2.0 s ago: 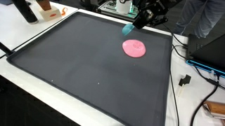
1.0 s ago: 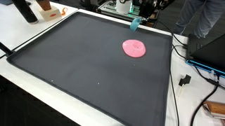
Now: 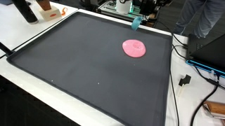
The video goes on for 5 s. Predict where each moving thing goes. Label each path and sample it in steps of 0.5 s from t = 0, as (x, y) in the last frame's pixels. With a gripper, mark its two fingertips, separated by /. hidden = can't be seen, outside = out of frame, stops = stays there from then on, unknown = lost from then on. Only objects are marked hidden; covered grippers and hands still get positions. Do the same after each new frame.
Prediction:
teal plastic scoop: (137, 22) (142, 27) (147, 31) (149, 33) (149, 34) (148, 35) (147, 35) (146, 37) (145, 40) (145, 41) (146, 42)
gripper: (140, 9)/(149, 13) (142, 14)/(153, 17) (144, 20)/(155, 20) (144, 23)/(155, 21) (142, 25)/(152, 22) (139, 29)/(148, 24) (138, 30)/(146, 25) (137, 32)/(144, 27) (136, 36)/(143, 30) (136, 37)/(143, 31) (136, 38)/(142, 32)

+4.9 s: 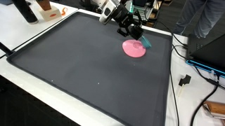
teal plastic scoop: (146, 42) (146, 42) (146, 41) (146, 38) (144, 35) (143, 32) (143, 29) (144, 27) (145, 25) stops
gripper: (136, 38)/(142, 32) (135, 38)/(142, 32) (135, 37)/(143, 31) (137, 32)/(145, 28) (137, 28)/(146, 25) (138, 23)/(148, 21) (140, 19)/(150, 18) (142, 14)/(153, 15) (146, 11)/(156, 13) stops

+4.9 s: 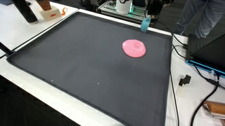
teal plastic scoop: (146, 24) (147, 26) (148, 31) (143, 34) (139, 37) (137, 39) (136, 42) (135, 45) (134, 47) stops
gripper: (147, 10)/(157, 13) (146, 12)/(158, 13) (141, 19)/(153, 16) (133, 26)/(143, 21) (129, 30)/(136, 25) (126, 35)/(133, 30) (126, 38)/(133, 33) (124, 41)/(130, 37) (123, 43)/(130, 39) (122, 43)/(129, 39) (121, 43)/(128, 40)

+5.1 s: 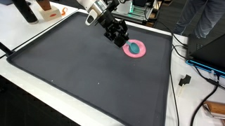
teal plastic scoop: (133, 48) (133, 48) (133, 48) (134, 48) (134, 47) (135, 45) (138, 40) (140, 34) (139, 31) (138, 27) (138, 25)
gripper: (121, 43)/(128, 40) (121, 43)/(128, 40) (121, 43)/(127, 40) (122, 43)/(128, 40) (123, 42)/(130, 39) (125, 40)/(133, 37) (130, 33)/(140, 30) (136, 25)/(146, 23) (137, 19)/(148, 19) (138, 14)/(148, 16) (139, 11)/(149, 14)

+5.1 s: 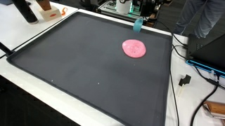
teal plastic scoop: (138, 24) (138, 24) (130, 19) (127, 20) (125, 21) (124, 22) (123, 25) (122, 26) (122, 28) (123, 28) (126, 26)
gripper: (139, 11)/(149, 14) (138, 11)/(148, 14) (135, 5)/(142, 12) (135, 8)/(140, 17) (133, 13)/(136, 22) (132, 16)/(135, 25) (131, 19)/(132, 28) (129, 21)/(131, 29) (129, 23)/(131, 32) (129, 22)/(132, 31) (133, 18)/(137, 26)

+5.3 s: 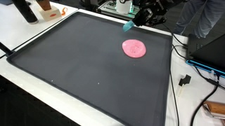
teal plastic scoop: (129, 26) (134, 25) (136, 24) (136, 23) (142, 29) (148, 35) (148, 35) (145, 36) (144, 35) (143, 35) (142, 34)
gripper: (135, 16)/(140, 25) (138, 13)/(146, 20) (139, 11)/(148, 17) (138, 10)/(147, 16) (140, 17)/(151, 20) (141, 25)/(152, 24) (139, 27)/(149, 24) (136, 29)/(145, 25) (135, 29)/(143, 24) (133, 29)/(141, 24) (132, 27)/(140, 23)

